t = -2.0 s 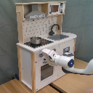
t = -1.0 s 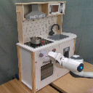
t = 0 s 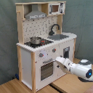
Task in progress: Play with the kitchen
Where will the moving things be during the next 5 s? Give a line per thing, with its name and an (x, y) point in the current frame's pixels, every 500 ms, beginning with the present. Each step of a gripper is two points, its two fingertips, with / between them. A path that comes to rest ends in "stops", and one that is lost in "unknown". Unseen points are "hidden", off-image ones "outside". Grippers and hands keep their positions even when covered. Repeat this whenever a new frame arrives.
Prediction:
gripper: (54, 61)/(57, 66) (54, 62)/(57, 68) (55, 63)/(57, 69) (56, 62)/(57, 69) (57, 60)/(58, 67) (57, 59)/(57, 67) (55, 58)/(55, 65) (53, 57)/(53, 64) (50, 57)/(51, 64) (50, 59)/(51, 63) (51, 61)/(51, 61)

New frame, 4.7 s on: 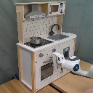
white oven door with window and gray handle: (47, 71) (48, 72) (49, 73) (49, 73) (50, 74) (50, 74) (51, 75) (52, 75) stops
gripper: (51, 61)/(51, 61) (52, 61)/(52, 61) (53, 62)/(53, 62) (53, 62)/(53, 62) (54, 63)/(54, 63) (54, 63)/(54, 63) (55, 64)/(55, 64) (55, 65)/(55, 65) (56, 66)/(56, 66) (56, 62)/(56, 70) (57, 57)/(57, 65)

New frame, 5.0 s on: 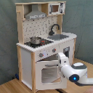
gripper: (57, 57)/(57, 65) (59, 52)/(59, 60) (61, 47)/(61, 56) (62, 44)/(63, 52) (62, 42)/(65, 50) (62, 41)/(66, 48) (62, 41)/(66, 47) (61, 41)/(67, 46) (61, 41)/(67, 46) (61, 41)/(67, 46) (60, 42)/(67, 46)

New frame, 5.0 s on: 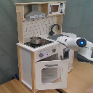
gripper: (60, 42)/(67, 46) (60, 44)/(67, 48) (60, 46)/(67, 49) (60, 48)/(67, 50) (60, 49)/(67, 51) (59, 51)/(67, 52) (58, 52)/(66, 53) (57, 55)/(64, 55) (55, 57)/(62, 58) (53, 60)/(61, 60) (53, 62)/(61, 62)

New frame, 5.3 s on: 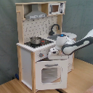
white oven door with window and gray handle: (52, 75) (52, 75) (52, 76) (52, 78) (52, 79) stops
gripper: (57, 62)/(57, 62) (57, 64)/(57, 64) (57, 66)/(57, 66) (56, 68)/(56, 68) (51, 67)/(59, 68) (51, 66)/(59, 67) (51, 63)/(59, 64) (51, 60)/(60, 62) (52, 58)/(60, 60) (53, 55)/(61, 57) (55, 53)/(63, 55)

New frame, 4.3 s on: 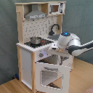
gripper: (53, 56)/(61, 58) (54, 54)/(62, 56) (56, 51)/(64, 53) (59, 47)/(67, 50) (60, 45)/(69, 47) (61, 42)/(69, 44) (60, 39)/(68, 41) (58, 37)/(66, 40) (54, 37)/(62, 39) (50, 37)/(57, 39) (46, 39)/(52, 40)

